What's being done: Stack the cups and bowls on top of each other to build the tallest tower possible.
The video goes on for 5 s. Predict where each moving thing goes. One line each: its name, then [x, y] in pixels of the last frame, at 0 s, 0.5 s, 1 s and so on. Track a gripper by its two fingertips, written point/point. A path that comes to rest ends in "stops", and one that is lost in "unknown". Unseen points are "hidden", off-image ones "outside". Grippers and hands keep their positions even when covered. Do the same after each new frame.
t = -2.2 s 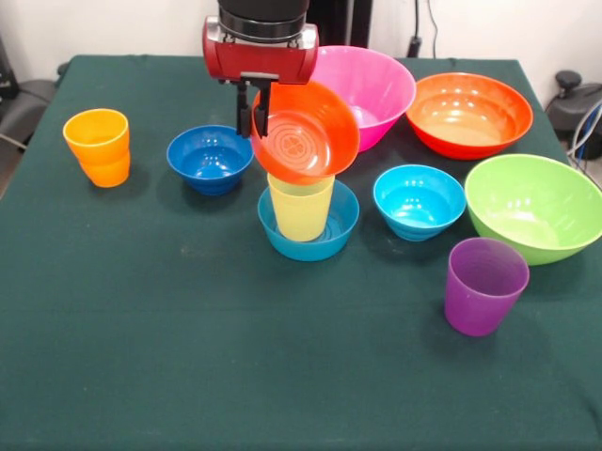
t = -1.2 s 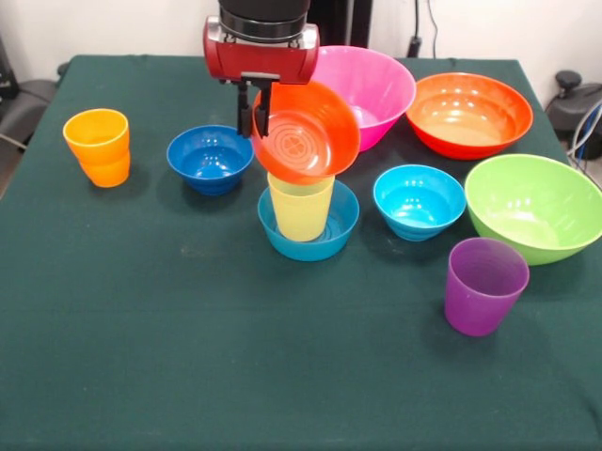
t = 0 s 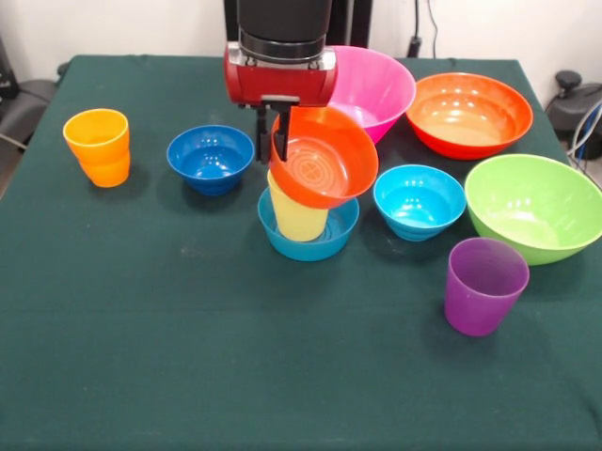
small orange bowl: [324, 156] [325, 158] [324, 158] [323, 161] [326, 174] [331, 183] [331, 184] [327, 179] [321, 172] [317, 175] [312, 173]
gripper: [276, 162]/[276, 162] [277, 164]/[277, 164] [277, 164]/[277, 164] [274, 164]/[274, 164] [292, 165]/[253, 163] [292, 165]/[254, 163] [292, 165]/[254, 163] [287, 166]/[259, 165] [272, 165]/[272, 165] [268, 168]/[268, 168] [266, 169]/[266, 169]

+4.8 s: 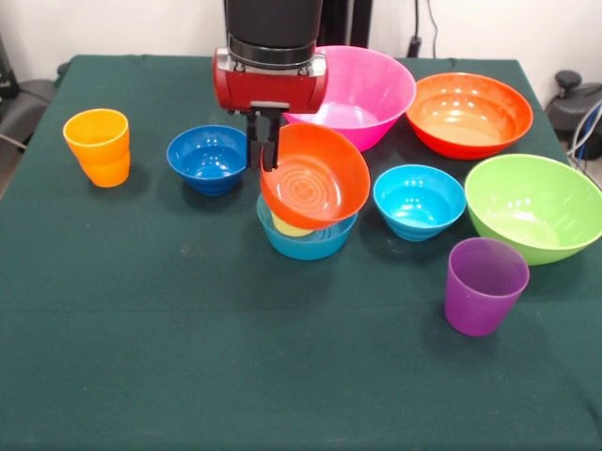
small orange bowl: [315, 176] [309, 168] [304, 162] [311, 165] [326, 171] [330, 159] [319, 149] [324, 159] [327, 169] [321, 175] [311, 172]
gripper: [266, 169]/[266, 169] [262, 163]/[262, 163] [252, 150]/[252, 150] [264, 163]/[264, 163] [280, 162]/[280, 162] [283, 147]/[283, 147] [273, 142]/[273, 142] [277, 151]/[277, 151] [278, 165]/[278, 165] [272, 169]/[272, 169] [265, 166]/[265, 166]

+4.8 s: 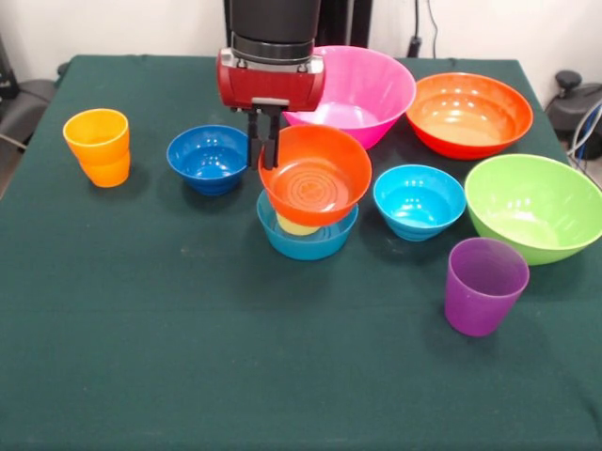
small orange bowl: [315, 175] [306, 169] [288, 159] [289, 155] [288, 143] [291, 139] [296, 141] [297, 140] [293, 139] [278, 142] [246, 146]
gripper: [266, 168]/[266, 168] [256, 155]/[256, 155] [239, 144]/[239, 144] [241, 143]/[241, 143] [245, 128]/[245, 128] [248, 126]/[248, 126] [253, 129]/[253, 129] [254, 128]/[254, 128] [249, 127]/[249, 127] [250, 130]/[249, 130] [272, 134]/[235, 131]

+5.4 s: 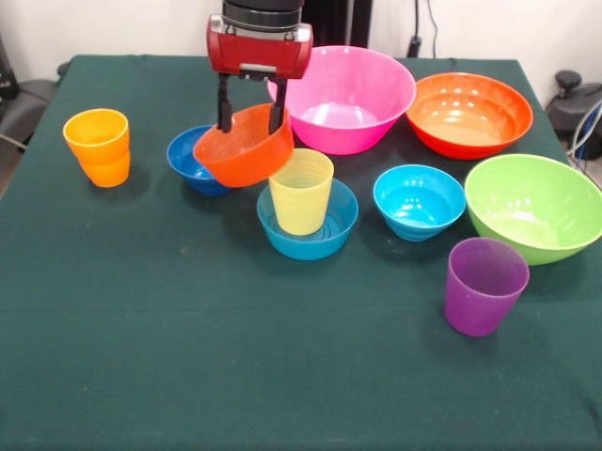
small orange bowl: [245, 146] [245, 145] [249, 144] [258, 142] [262, 141] [261, 140] [263, 139] [272, 138] [278, 137] stops
gripper: [274, 134]/[237, 131] [275, 134]/[238, 131] [284, 135]/[248, 132] [305, 134]/[269, 131] [299, 132]/[263, 129] [295, 138]/[259, 135] [300, 151]/[264, 149] [308, 160]/[274, 158] [310, 161]/[275, 159] [304, 160]/[269, 157] [299, 169]/[263, 166]

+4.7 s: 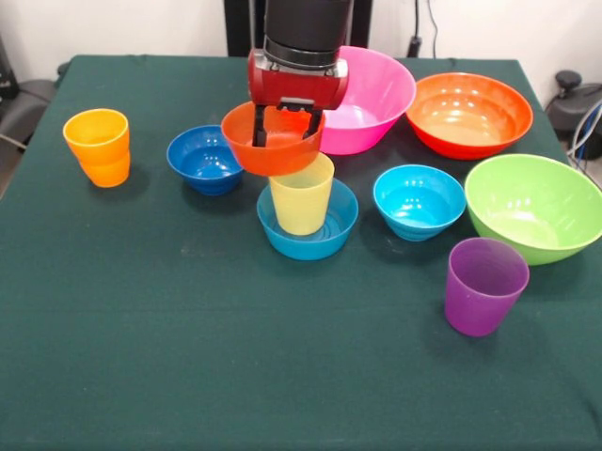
small orange bowl: [273, 135] [279, 137] [284, 150] [287, 157] [287, 155] [291, 152] [294, 149] [288, 145] [274, 141] [266, 140] [266, 140]
gripper: [303, 160]/[268, 157] [299, 172]/[263, 169] [304, 189]/[267, 185] [307, 193]/[271, 190] [308, 191]/[272, 188] [311, 190]/[275, 186] [313, 187]/[278, 183] [311, 182]/[276, 178] [295, 172]/[260, 167] [290, 167]/[254, 162] [290, 167]/[254, 162]

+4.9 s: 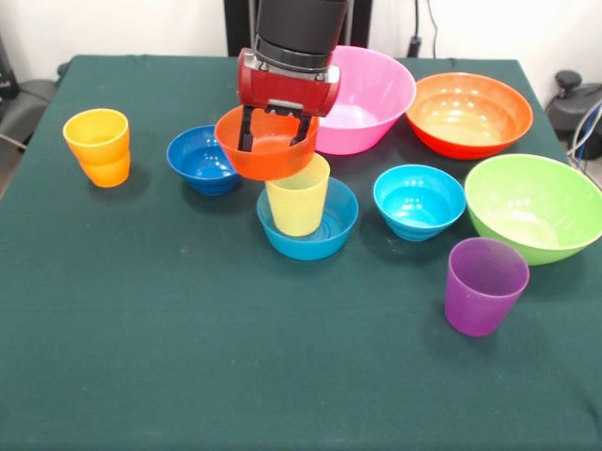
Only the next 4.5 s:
small orange bowl: [266, 140] [266, 140] [280, 143] [298, 147] [302, 147] [298, 148] stops
gripper: [290, 167]/[254, 162] [290, 167]/[254, 162] [308, 168]/[273, 163] [335, 169]/[300, 165] [329, 169]/[293, 164] [299, 154]/[261, 148] [280, 120]/[239, 112] [289, 95]/[245, 87] [256, 29]/[210, 21] [258, 33]/[209, 27]

